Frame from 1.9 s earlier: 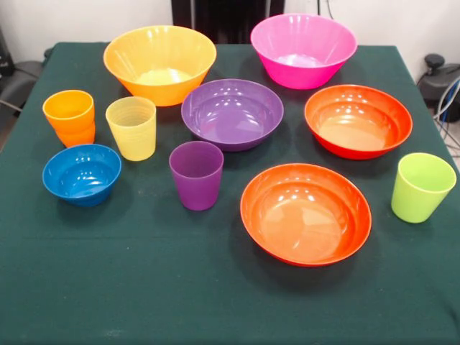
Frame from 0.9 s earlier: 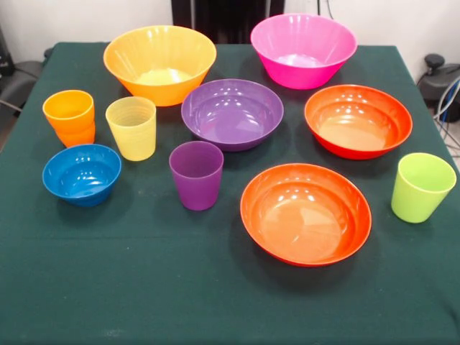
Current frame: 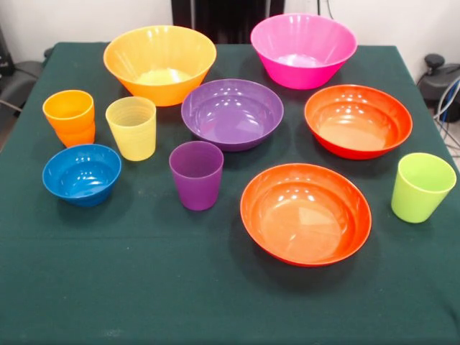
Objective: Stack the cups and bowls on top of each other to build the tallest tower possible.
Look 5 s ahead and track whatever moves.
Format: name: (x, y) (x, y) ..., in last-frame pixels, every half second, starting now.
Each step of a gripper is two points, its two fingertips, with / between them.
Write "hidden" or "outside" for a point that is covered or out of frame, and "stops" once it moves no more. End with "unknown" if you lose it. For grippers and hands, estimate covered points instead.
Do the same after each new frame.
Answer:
gripper: outside (299, 16)/(275, 16) (287, 30)/(266, 32) (284, 36)/(263, 38) (278, 38)/(257, 40) (266, 40)/(244, 40) (263, 42)/(242, 43) (268, 44)/(248, 46) (272, 45)/(253, 47) (273, 48)/(253, 50) (269, 45)/(250, 47)

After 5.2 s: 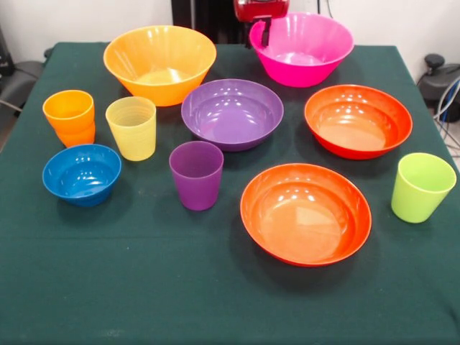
large pink bowl: (301, 49) (303, 47) (306, 45) (306, 33) (337, 12) (367, 1) (392, 0) (417, 0) (424, 0) (414, 44) (402, 99)
gripper: (266, 46)/(253, 47) (262, 47)/(257, 48) (265, 46)/(262, 46) (268, 17)/(268, 17) outside outside outside outside outside (354, 33)/(354, 33) (340, 97)/(340, 97)

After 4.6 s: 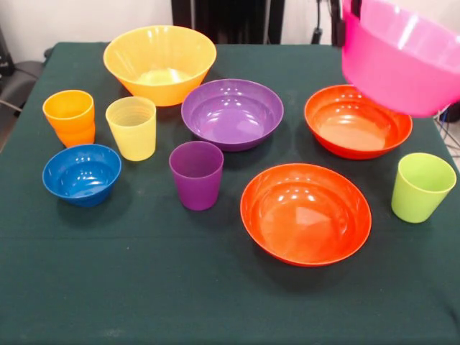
large pink bowl: (412, 55) (400, 110) (416, 140) (432, 154) (432, 140) (406, 137) (376, 140) (346, 172) (359, 178) (379, 181) (402, 188)
shallow orange bowl: (305, 215) (305, 215) (305, 215) (305, 215) (305, 215) (305, 215) (305, 215) (305, 215) (308, 213) (334, 208) (344, 212)
light green cup: (422, 187) (422, 187) (422, 187) (422, 187) (422, 187) hidden (422, 187) (422, 187) (422, 187) (436, 183) hidden
gripper: (351, 45)/(351, 45) (338, 107)/(338, 107) (356, 154)/(356, 154) (372, 170)/(372, 170) (373, 154)/(373, 154) (333, 149)/(333, 149) (298, 152)/(298, 152) (270, 175)/(270, 175) (290, 191)/(290, 191) (315, 197)/(315, 197) (333, 198)/(333, 198)

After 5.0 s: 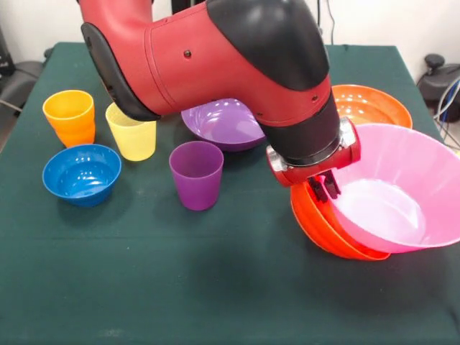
large pink bowl: (402, 188) (405, 175) (397, 172) (402, 166) (399, 165) (385, 175) (373, 182) (373, 177) (377, 178) (377, 178) (366, 179)
shallow orange bowl: (344, 212) (316, 218) (315, 219) (315, 219) (315, 219) (315, 219) (315, 219) (320, 217) (330, 213) (336, 212) (321, 215)
gripper: (333, 197)/(333, 197) (338, 189)/(338, 189) (329, 177)/(329, 177) (336, 174)/(336, 174) (335, 174)/(335, 174) (312, 186)/(312, 186) (306, 194)/(306, 194) (306, 200)/(306, 200) (314, 200)/(314, 200) (311, 200)/(311, 200) (295, 184)/(295, 184)

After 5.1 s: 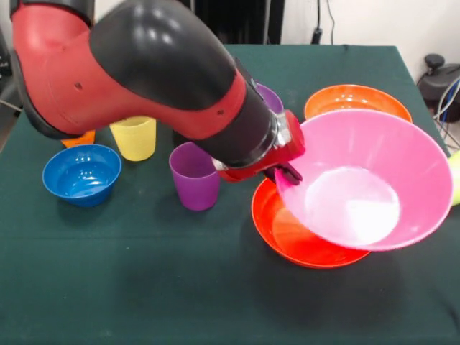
large pink bowl: (364, 179) (351, 154) (325, 156) (298, 155) (251, 144) (252, 137) (280, 102) (308, 72) (326, 75) (331, 75) (333, 74)
gripper: (296, 184)/(296, 184) (278, 164)/(278, 164) (263, 159)/(263, 159) (235, 153)/(235, 153) (190, 140)/(190, 140) (182, 139)/(182, 139) (213, 109)/(213, 109) (242, 73)/(242, 73) (263, 75)/(263, 75) (269, 78)/(269, 78) (269, 76)/(269, 76)

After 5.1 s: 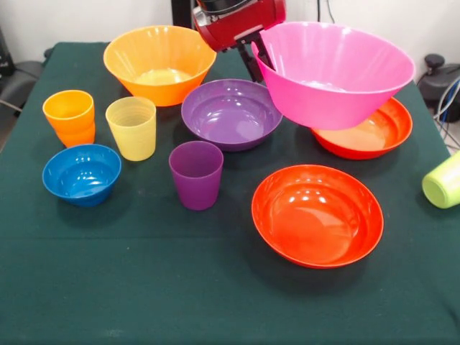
large pink bowl: (333, 74) (328, 73) (318, 73) (313, 71) (309, 60) (310, 59) (307, 58) (330, 45) (384, 26) (416, 25) (385, 58)
gripper: (268, 75)/(268, 75) (261, 74)/(261, 74) (252, 74)/(252, 74) (247, 68)/(247, 68) (247, 57)/(247, 57) (248, 54)/(248, 54) (246, 55)/(246, 55) (274, 41)/(274, 41) (334, 18)/(334, 18) (349, 24)/(349, 24) (310, 61)/(310, 61)

